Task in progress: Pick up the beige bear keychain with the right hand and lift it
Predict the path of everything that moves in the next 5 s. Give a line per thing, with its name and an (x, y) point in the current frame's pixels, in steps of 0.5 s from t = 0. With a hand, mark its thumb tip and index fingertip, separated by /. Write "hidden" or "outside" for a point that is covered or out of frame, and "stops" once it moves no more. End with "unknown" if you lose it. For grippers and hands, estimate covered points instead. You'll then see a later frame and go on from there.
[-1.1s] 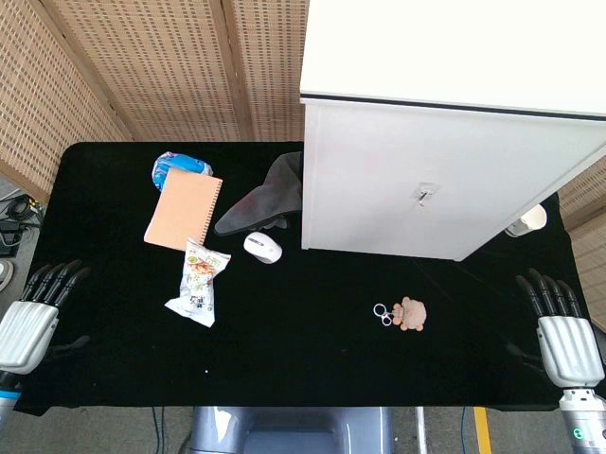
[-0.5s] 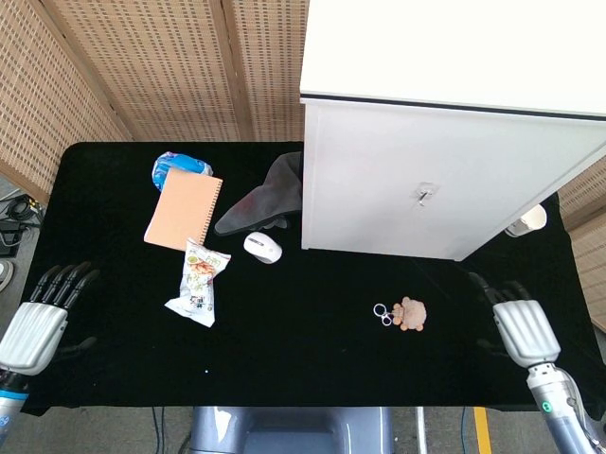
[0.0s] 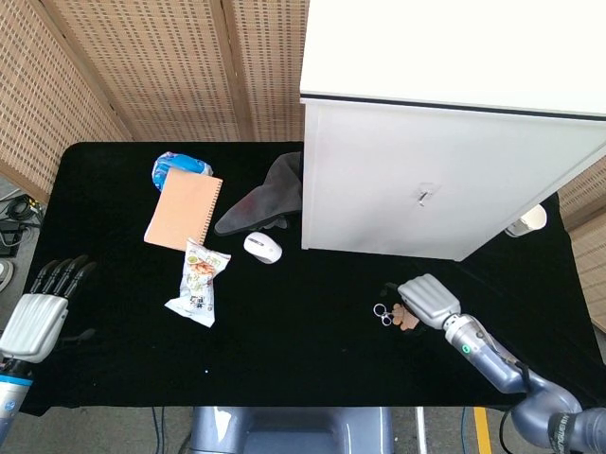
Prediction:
beige bear keychain: (406, 314) (406, 314) (406, 314) (406, 314) (406, 314) (406, 314) (394, 313) (352, 304) (368, 288) (409, 247) (414, 227)
right hand: (402, 330)/(383, 292) (381, 311)/(371, 291) (378, 311)/(371, 299) (378, 311)/(374, 304) (377, 311)/(374, 305) (376, 311)/(373, 305) (369, 307)/(365, 301) (369, 296)/(365, 288) (395, 270)/(391, 261) (434, 231)/(432, 220) (424, 219)/(420, 208)

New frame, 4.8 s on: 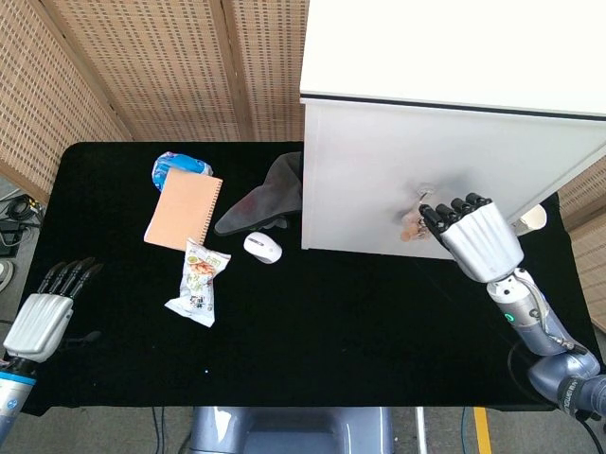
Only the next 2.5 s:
right hand: (427, 221)/(423, 210) (420, 216)/(415, 206) (419, 211)/(413, 201) (416, 207)/(411, 197) stops

